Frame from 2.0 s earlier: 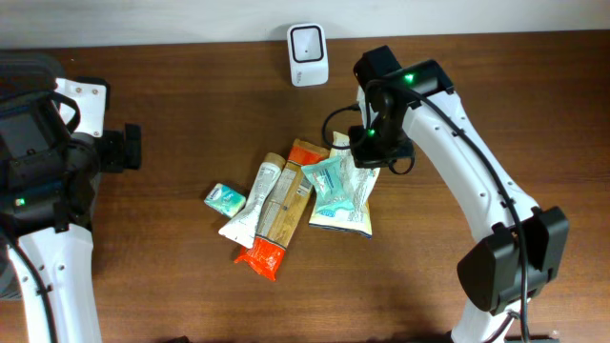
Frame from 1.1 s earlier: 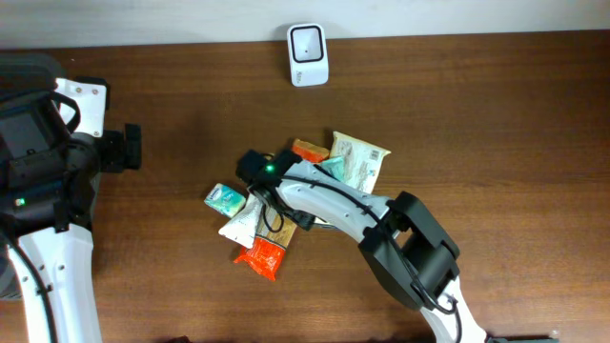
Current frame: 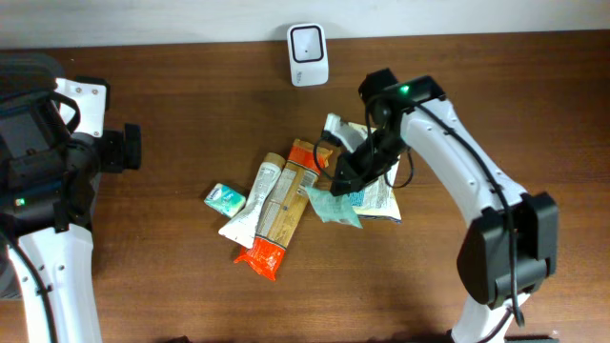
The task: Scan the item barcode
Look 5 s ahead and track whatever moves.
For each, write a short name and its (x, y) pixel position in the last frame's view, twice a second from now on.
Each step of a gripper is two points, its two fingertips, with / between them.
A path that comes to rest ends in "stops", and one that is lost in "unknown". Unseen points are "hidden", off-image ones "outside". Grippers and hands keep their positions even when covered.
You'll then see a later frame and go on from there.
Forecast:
cream snack bag: (372, 171) (371, 171) (371, 171) (371, 171) (372, 172) (376, 173) (383, 173) (378, 172) (351, 162) (366, 140) (358, 129)
teal wipes pouch: (335, 203) (339, 194) (341, 191) (337, 196) (331, 203) (332, 203) (335, 204) (334, 204) (332, 204) (334, 210) (334, 210)
robot's right gripper: (330, 193)/(330, 193) (350, 161)/(367, 155) (380, 157)/(404, 159) (350, 193)/(356, 193) (344, 189)/(359, 188) (365, 190)/(383, 190) (407, 152)/(436, 162) (392, 154)/(415, 165) (373, 164)/(373, 164) (387, 131)/(387, 131) (383, 122)/(383, 122)

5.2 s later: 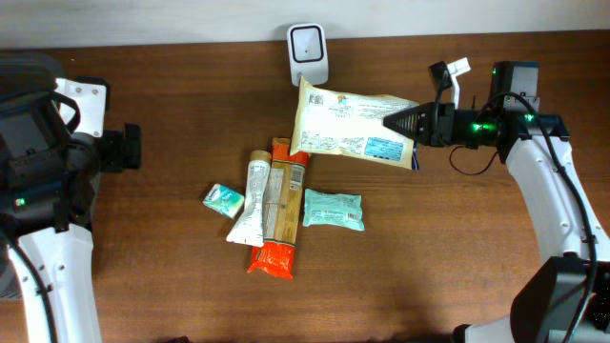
cream snack bag: (355, 125) (351, 92) (343, 38) (330, 35) (329, 37) (341, 30) (384, 51) (492, 126) (470, 163) (473, 165) (476, 167)
robot's right gripper: (384, 120)/(384, 120) (352, 69)/(352, 69) (335, 34)/(335, 34) (320, 30)/(320, 30) (313, 31)/(313, 31) (333, 21)/(333, 21) (404, 24)/(405, 24) (511, 119)/(511, 119) (519, 137)/(536, 159) (391, 144)/(411, 146) (339, 217)/(339, 217)

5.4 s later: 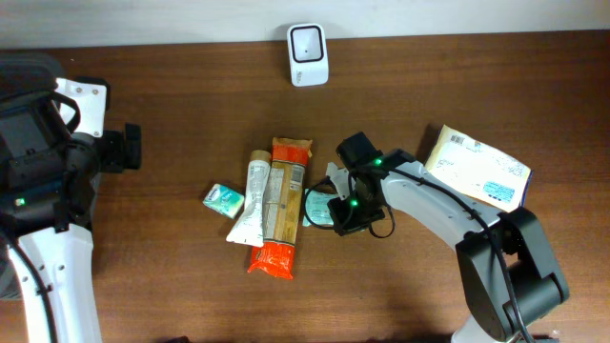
teal wipes pouch: (334, 210) (333, 203) (335, 196) (342, 196) (356, 195) (358, 192) (361, 189) (364, 181) (367, 165) (370, 150) (364, 115)
robot's right gripper: (334, 228)/(334, 228) (360, 178)/(360, 178) (314, 174)/(323, 174) (317, 204)/(327, 206) (338, 183)/(348, 183) (352, 198)/(366, 196) (378, 161)/(402, 162) (366, 174)/(384, 174) (364, 178)/(365, 179) (375, 145)/(375, 145) (384, 128)/(385, 127)

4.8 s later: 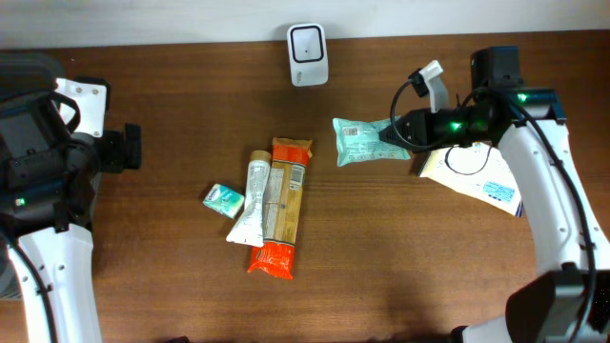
teal wipes pouch: (372, 141) (352, 77) (332, 13) (318, 20) (320, 26) (326, 33) (331, 40) (369, 69) (433, 139) (480, 159) (490, 161)
robot's right gripper: (383, 133)/(383, 133) (352, 69)/(352, 68) (323, 3)/(324, 3) (312, 19)/(312, 19) (318, 22)/(318, 22) (321, 21)/(321, 20) (319, 27)/(319, 27) (389, 66)/(390, 66) (442, 149)/(443, 149) (490, 132)/(517, 149) (375, 127)/(403, 131)

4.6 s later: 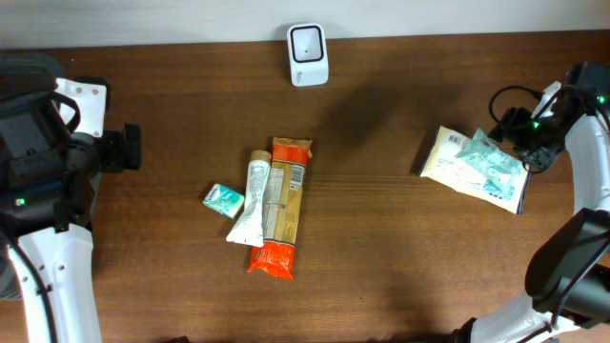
orange spaghetti packet: (281, 208) (281, 208) (287, 208) (315, 212) (343, 216) (349, 216) (347, 217) (362, 207) (368, 201) (363, 201) (361, 200)
robot's right gripper: (489, 132)/(516, 149) (343, 142)/(370, 143) (285, 206)/(302, 208) (287, 210)/(287, 210) (344, 187)/(350, 185) (358, 217)/(379, 214) (354, 221)/(358, 220) (380, 194)/(380, 194) (325, 217)/(344, 207) (337, 220)/(377, 209) (347, 227)/(387, 217)

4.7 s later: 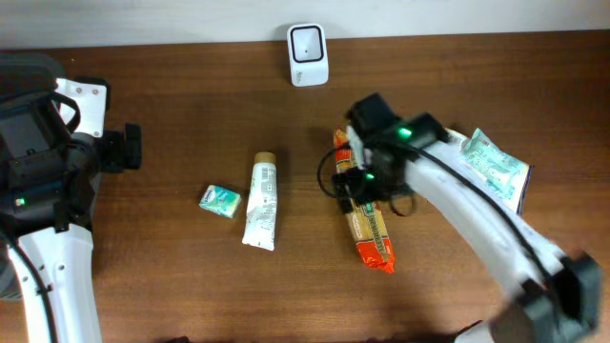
orange spaghetti packet: (363, 201) (360, 200) (344, 194) (318, 162) (338, 140) (338, 141) (338, 139) (336, 109) (332, 39) (339, 46) (344, 53)
robot's right gripper: (339, 203)/(384, 190) (345, 236)/(383, 226) (350, 226)/(355, 224) (322, 182)/(323, 182) (330, 176)/(331, 176) (331, 177)/(333, 176) (331, 177)/(333, 176) (328, 139)/(333, 138) (347, 63)/(350, 60) (362, 57)/(365, 54) (337, 80)/(339, 76)

